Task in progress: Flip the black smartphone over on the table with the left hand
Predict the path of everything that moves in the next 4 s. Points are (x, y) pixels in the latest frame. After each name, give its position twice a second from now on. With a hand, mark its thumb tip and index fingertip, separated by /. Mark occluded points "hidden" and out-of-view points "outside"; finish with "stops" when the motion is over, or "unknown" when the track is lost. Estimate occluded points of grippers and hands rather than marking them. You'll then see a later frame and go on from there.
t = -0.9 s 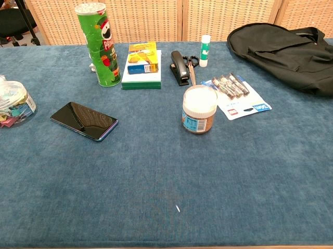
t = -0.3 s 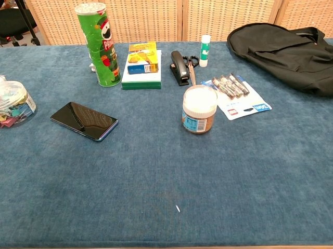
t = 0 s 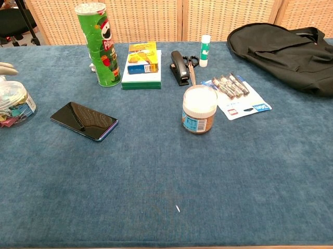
black smartphone with light blue back: (84, 121) (84, 121) (84, 121) (84, 121) (85, 120) (85, 120) (91, 108) (95, 115) (95, 115)
left robot hand: (0, 117)/(18, 73) (42, 128)/(72, 86) (65, 133)/(94, 94) (71, 131)/(98, 93) (74, 131)/(102, 95) (75, 130)/(95, 110) (74, 103)/(93, 105) (87, 90)/(106, 84) (71, 106)/(98, 50)

